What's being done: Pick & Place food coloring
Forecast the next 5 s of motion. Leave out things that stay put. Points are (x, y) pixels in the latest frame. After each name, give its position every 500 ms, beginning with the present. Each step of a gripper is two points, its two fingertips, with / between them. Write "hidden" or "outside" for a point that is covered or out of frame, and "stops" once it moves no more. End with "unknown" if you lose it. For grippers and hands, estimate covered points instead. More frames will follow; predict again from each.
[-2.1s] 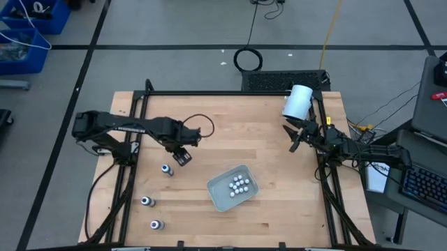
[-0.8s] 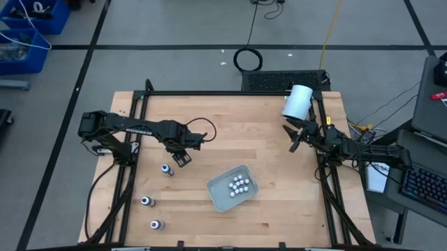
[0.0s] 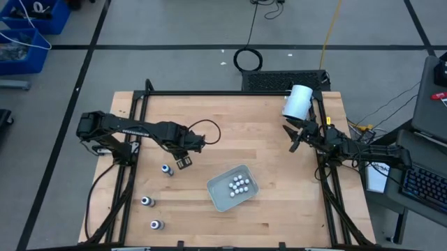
green food coloring bottle: hidden (205, 158) hidden hidden hidden hidden hidden hidden hidden hidden (224, 181)
robot's left gripper: (178, 148)/(181, 153) (196, 149)/(197, 155) (209, 174)/(208, 180) (214, 180)/(212, 186) (220, 180)/(218, 186) (220, 177)/(218, 183) (221, 176)/(219, 181) (221, 175)/(220, 181) (222, 175)/(220, 183) (223, 174)/(222, 181) (209, 163)/(209, 173)

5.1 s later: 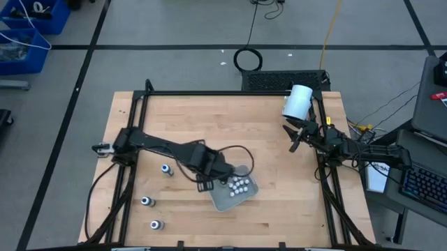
blue food coloring bottle: (168, 170) hidden hidden hidden hidden hidden hidden (201, 166) (234, 181) hidden hidden
robot's left gripper: (203, 161)/(205, 172) (173, 159)/(179, 169) (161, 165)/(171, 171) (162, 165)/(171, 171) (161, 167)/(170, 173) (163, 166)/(169, 171) (168, 167)/(172, 170) (194, 161)/(197, 166) (212, 177)/(213, 184) (209, 179)/(211, 185) (211, 181)/(212, 187)

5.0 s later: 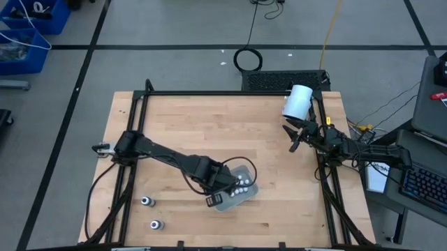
robot's left gripper: (211, 181)/(212, 187) (210, 182)/(212, 187) (214, 183)/(215, 188) (213, 181)/(214, 186) (211, 181)/(213, 188) (208, 182)/(212, 195) (180, 161)/(189, 173) (153, 188)/(167, 195) (145, 193)/(158, 198) (141, 194)/(154, 200) (141, 198)/(154, 202)

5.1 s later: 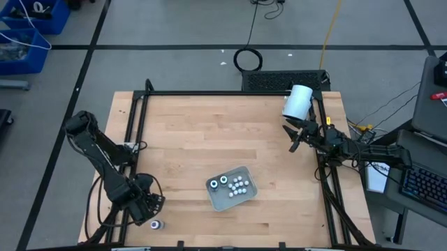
robot's left gripper: (142, 198)/(153, 202) (145, 202)/(152, 204) (146, 202)/(152, 204) (147, 201)/(153, 203) (160, 193)/(164, 196) (188, 179)/(192, 184) (216, 188)/(218, 194) (221, 187)/(223, 194) stops

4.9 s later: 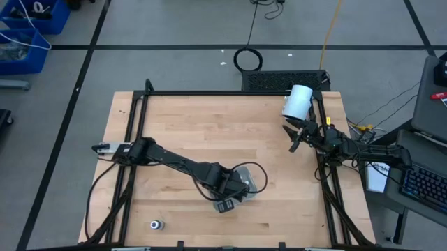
robot's left gripper: (221, 187)/(223, 193) (222, 188)/(224, 193) (223, 188)/(226, 197) (222, 187)/(227, 200) (219, 189)/(224, 203) (172, 207)/(184, 218) (148, 221)/(163, 226) (149, 222)/(164, 227) (148, 222)/(163, 226) (147, 223)/(161, 227) (155, 222)/(162, 224)

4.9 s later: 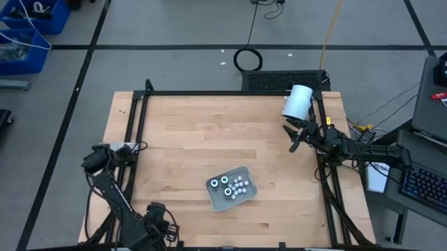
robot's left gripper: (155, 222)/(162, 224) (161, 218)/(167, 221) (191, 200)/(195, 206) (212, 180)/(216, 186) (212, 184)/(215, 190) (215, 191)/(218, 197) (216, 194)/(218, 200) (217, 194)/(219, 200) (218, 193)/(220, 199) (219, 196)/(221, 201) (218, 193)/(223, 203)

